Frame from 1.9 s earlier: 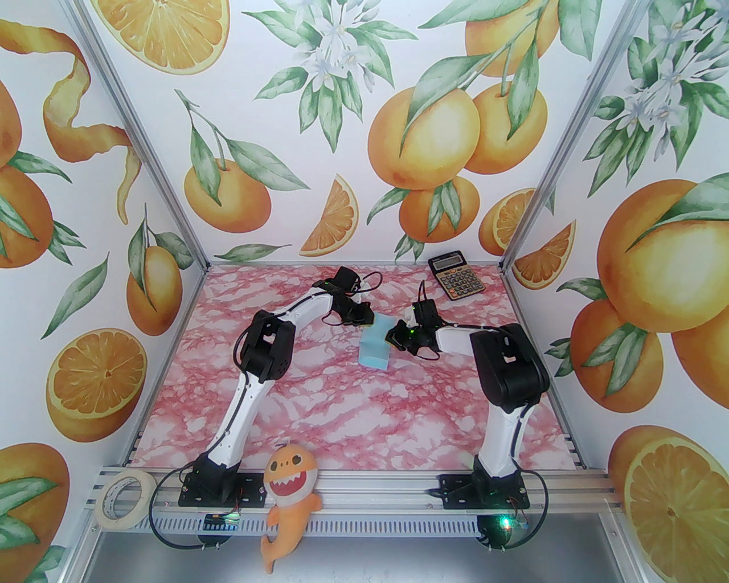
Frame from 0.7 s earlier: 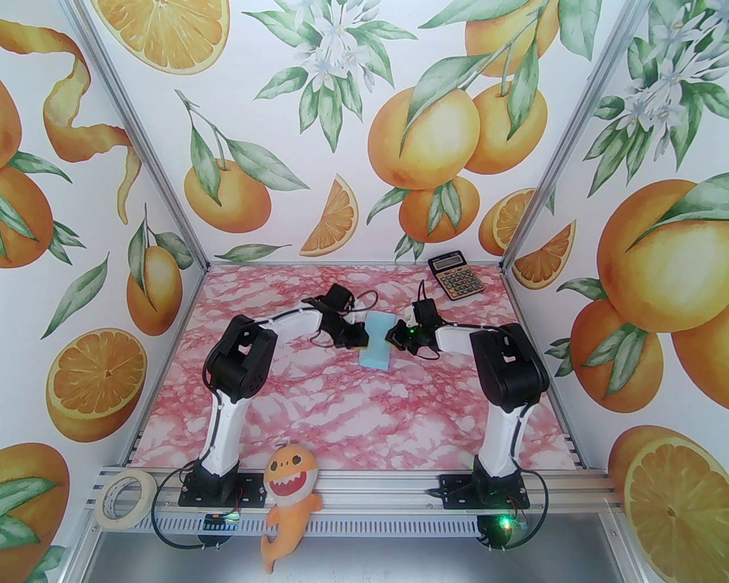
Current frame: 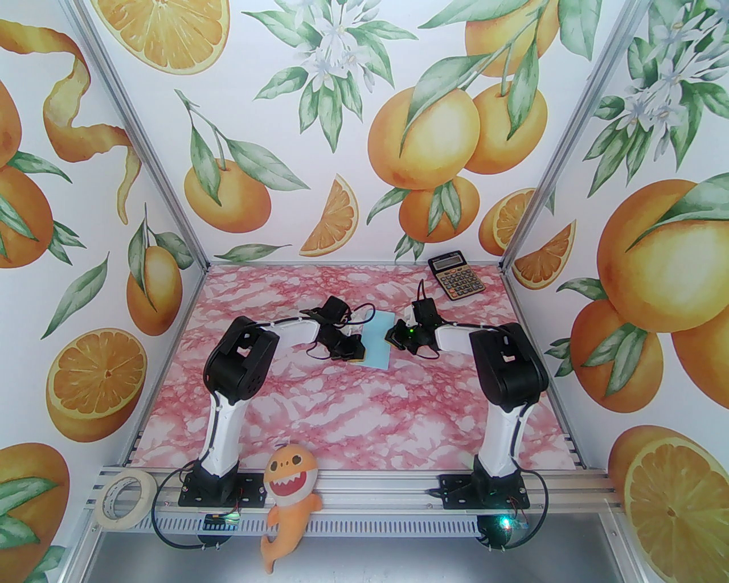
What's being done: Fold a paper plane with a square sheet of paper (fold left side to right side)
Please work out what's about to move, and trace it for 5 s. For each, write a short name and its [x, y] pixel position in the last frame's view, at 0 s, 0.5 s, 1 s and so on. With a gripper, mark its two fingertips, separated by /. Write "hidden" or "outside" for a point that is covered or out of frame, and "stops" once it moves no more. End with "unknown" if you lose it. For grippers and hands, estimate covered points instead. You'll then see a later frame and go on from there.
left gripper: [361, 360]/[363, 355] [363, 354]/[365, 350] [366, 343]/[368, 338] [368, 333]/[371, 329] stops
right gripper: [387, 342]/[385, 338] [388, 341]/[385, 338] [388, 341]/[386, 337] [388, 340]/[385, 337] [385, 334]/[383, 330] [383, 328]/[381, 323] [370, 334]/[368, 329] [362, 341]/[360, 338] [359, 350]/[358, 346] [356, 355]/[355, 351] [354, 363]/[352, 360]

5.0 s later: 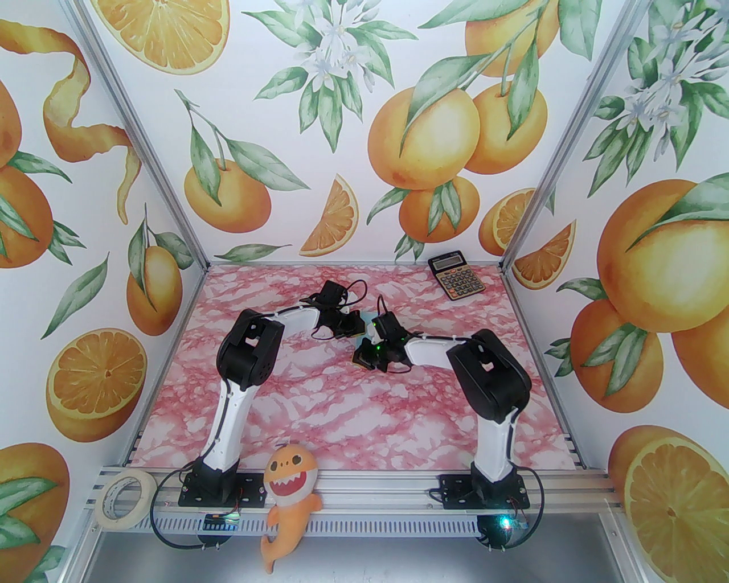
left gripper: [363, 332]/[366, 329] [361, 332]/[363, 329] [359, 332]/[362, 329] [358, 332]/[361, 329] [358, 332]/[360, 329] [358, 327]/[360, 323] [358, 328]/[360, 324] [355, 321]/[358, 318] [352, 314]/[354, 310] [345, 307]/[347, 303] [343, 301]/[345, 297]

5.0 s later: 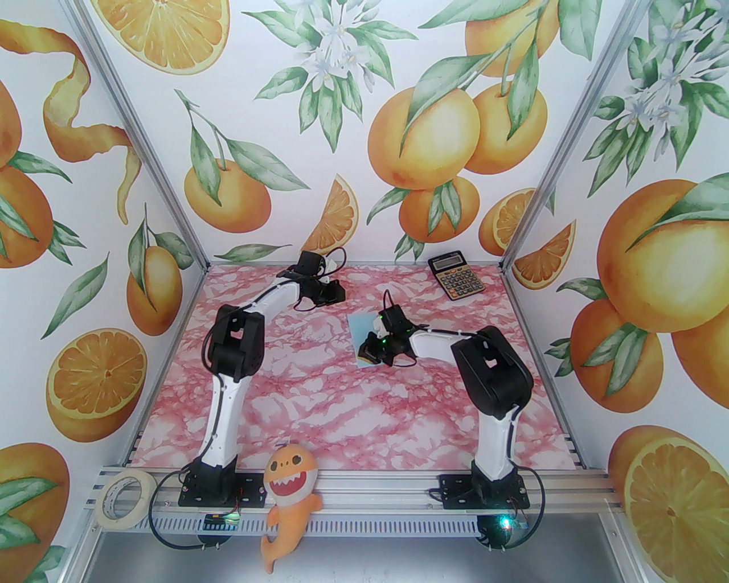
left gripper: [343, 301]/[345, 297] [352, 311]/[354, 308] [354, 319]/[356, 316] [345, 315]/[347, 311] [352, 333]/[355, 330] [357, 347]/[360, 343] [357, 347]/[359, 344] [356, 335]/[358, 331] [354, 326]/[356, 323] stops
right gripper: [359, 358]/[358, 354] [362, 356]/[361, 353] [364, 355]/[362, 352] [363, 354]/[361, 350] [377, 351]/[371, 343] [387, 353]/[378, 343] [388, 357]/[378, 349] [388, 359]/[378, 351] [388, 359]/[378, 351] [387, 359]/[377, 351] [381, 357]/[371, 350]

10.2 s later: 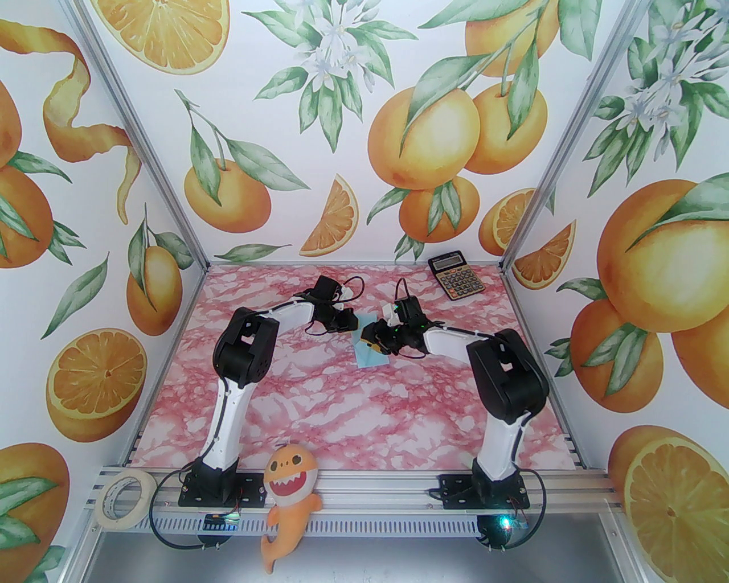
left gripper: [355, 329]/[358, 326] [353, 329]/[355, 326] [347, 338]/[350, 334] [350, 343]/[352, 339] stops

